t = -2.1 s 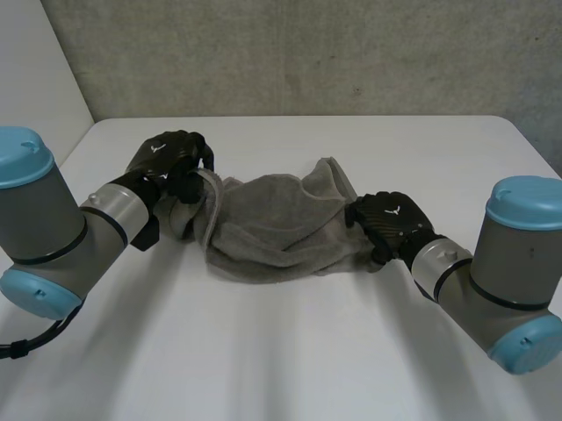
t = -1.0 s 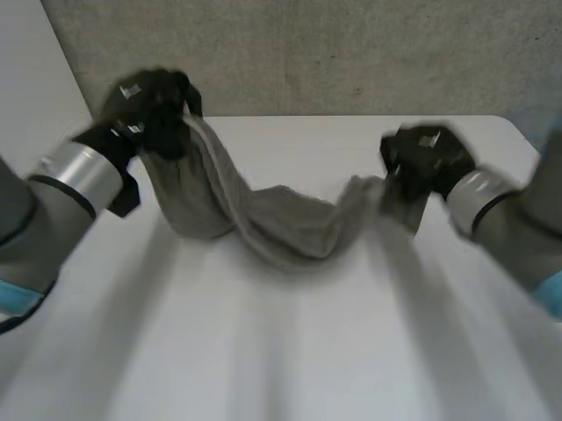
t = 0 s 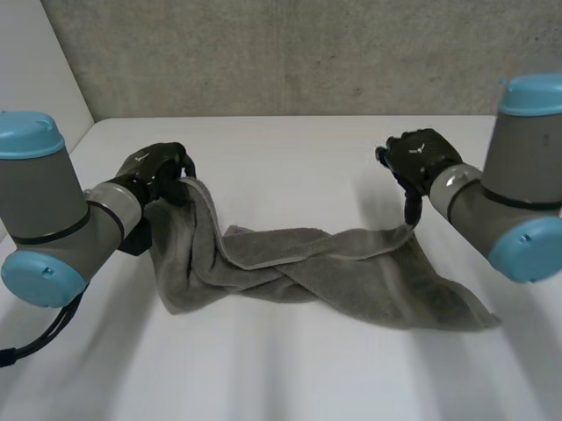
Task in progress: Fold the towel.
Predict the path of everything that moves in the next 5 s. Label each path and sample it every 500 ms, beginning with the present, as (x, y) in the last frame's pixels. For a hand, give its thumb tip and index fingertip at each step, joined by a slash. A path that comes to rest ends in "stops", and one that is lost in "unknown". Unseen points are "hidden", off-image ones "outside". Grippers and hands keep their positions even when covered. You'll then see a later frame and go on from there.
gray towel: (307, 267) (307, 267) (309, 225) (281, 94) (275, 170) (292, 192) (303, 198) (303, 209) (302, 217) (300, 222) (300, 224)
left hand: (183, 201)/(192, 178) (184, 203)/(194, 180) (174, 143)/(181, 118) outside (175, 178)/(183, 152) (173, 228)/(185, 198) (161, 246)/(180, 213) (159, 271)/(181, 235) (147, 289)/(172, 251) (143, 268)/(164, 239) (144, 275)/(176, 233)
right hand: (411, 223)/(380, 159) (401, 244)/(377, 209) (403, 148)/(390, 117) outside (401, 202)/(377, 173) (450, 225)/(430, 198) (499, 216)/(485, 189) (512, 216)/(499, 189) (519, 219)/(507, 190) (482, 230)/(464, 200) (468, 229)/(450, 198)

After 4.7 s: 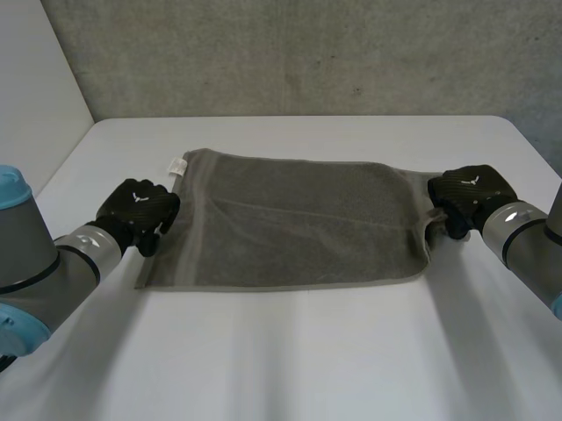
gray towel: (299, 224) (300, 224) (300, 224) (300, 224) (304, 221) (308, 218) (313, 218) (318, 231) (323, 243) stops
left hand: (148, 253)/(165, 230) (142, 290)/(183, 236) (147, 290)/(183, 239) (152, 289)/(183, 242) (145, 268)/(172, 228) (135, 241)/(158, 208) (129, 221)/(149, 194) (139, 226)/(156, 198) (149, 231)/(163, 202) (159, 227)/(180, 176) (180, 243)/(206, 186)
right hand: (457, 236)/(436, 205) (475, 224)/(459, 194) (477, 226)/(462, 196) (480, 228)/(464, 199) (489, 222)/(472, 194) (499, 215)/(482, 187) (507, 210)/(490, 183) (504, 218)/(487, 191) (501, 225)/(485, 199) (500, 235)/(478, 183) (488, 263)/(454, 195)

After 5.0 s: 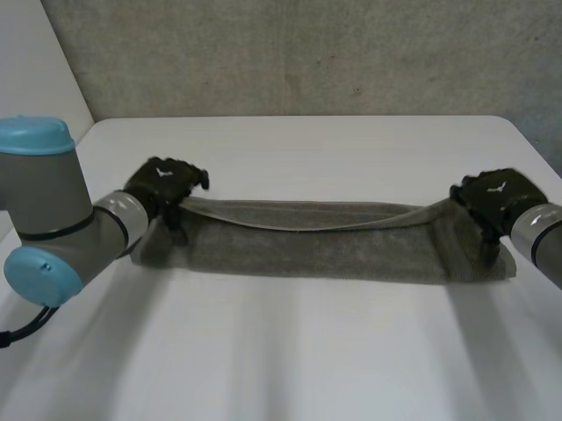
gray towel: (326, 240) (324, 239) (323, 238) (323, 238) (323, 237) (319, 241) (314, 244) (313, 245) (315, 245) (322, 247) (329, 250)
left hand: (180, 243)/(206, 186) (177, 228)/(201, 176) (175, 221)/(199, 169) (179, 243)/(207, 174) (180, 249)/(207, 172) (179, 245)/(204, 166) (178, 241)/(201, 160) (189, 245)/(213, 163) (200, 249)/(226, 165) (200, 242)/(225, 156) (200, 236)/(223, 148)
right hand: (488, 263)/(454, 195) (461, 250)/(433, 189) (448, 249)/(422, 191) (486, 282)/(454, 222) (488, 269)/(466, 236) (386, 257)/(357, 216) (284, 245)/(248, 197) (340, 272)/(309, 222) (412, 299)/(386, 248) (389, 282)/(363, 231) (365, 265)/(340, 215)

